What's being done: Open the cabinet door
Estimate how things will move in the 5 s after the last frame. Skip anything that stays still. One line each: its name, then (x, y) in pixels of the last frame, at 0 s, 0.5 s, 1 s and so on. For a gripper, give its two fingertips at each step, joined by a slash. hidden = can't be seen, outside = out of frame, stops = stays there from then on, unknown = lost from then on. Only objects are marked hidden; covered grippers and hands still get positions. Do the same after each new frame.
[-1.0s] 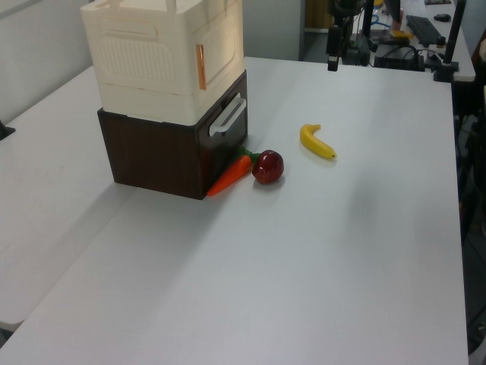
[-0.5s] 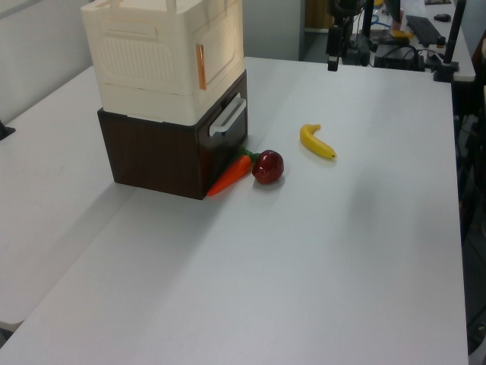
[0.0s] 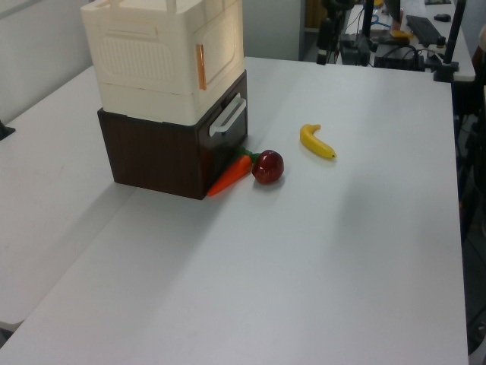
cream cabinet door with copper handle: (217, 49) (217, 49) (217, 49) (217, 49) (217, 49) (217, 49) (217, 49) (220, 49) (227, 50) (231, 50) (233, 50)
gripper: (330, 53)/(321, 65) (288, 49)/(276, 63) (246, 46)/(233, 60) (220, 47)/(207, 61) (207, 58)/(199, 69) (204, 59)/(199, 66) (202, 62)/(200, 65) (209, 63)/(207, 65) (224, 63)/(221, 67) (255, 58)/(244, 73) (254, 34)/(241, 49)

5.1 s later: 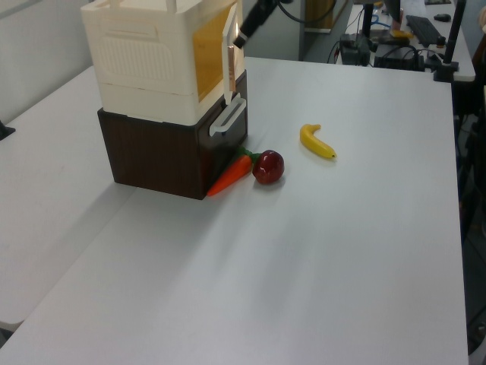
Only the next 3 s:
cream cabinet door with copper handle: (233, 50) (235, 50) (236, 50) (246, 49) (265, 47) (276, 43) (282, 40)
gripper: (249, 28)/(235, 43) (218, 15)/(204, 29) (215, 21)/(201, 34) (237, 27)/(223, 42) (263, 38)/(252, 57) (294, 54)/(287, 74) (311, 57)/(302, 73)

